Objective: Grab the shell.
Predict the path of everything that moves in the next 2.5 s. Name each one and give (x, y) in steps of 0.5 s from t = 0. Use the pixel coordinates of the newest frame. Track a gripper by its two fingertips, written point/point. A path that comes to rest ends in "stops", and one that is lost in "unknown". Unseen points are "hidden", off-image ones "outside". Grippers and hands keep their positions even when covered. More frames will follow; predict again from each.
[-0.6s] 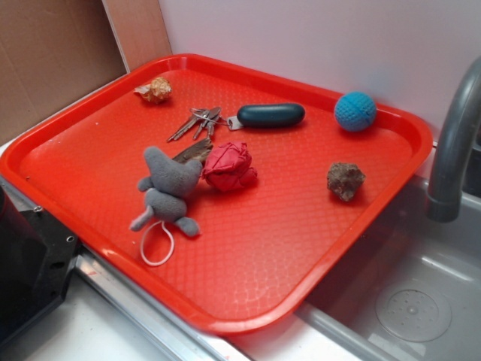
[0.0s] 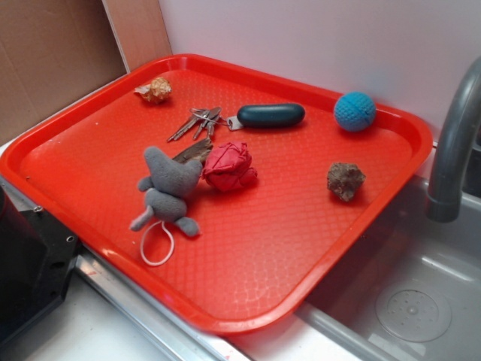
orange and white seashell: (155, 90) (155, 90) (155, 90) (154, 90) (154, 89) (147, 69)
black robot gripper: outside outside (120, 74)/(162, 65) (131, 87)/(171, 78) (135, 96)/(172, 91) (129, 77)/(163, 77)

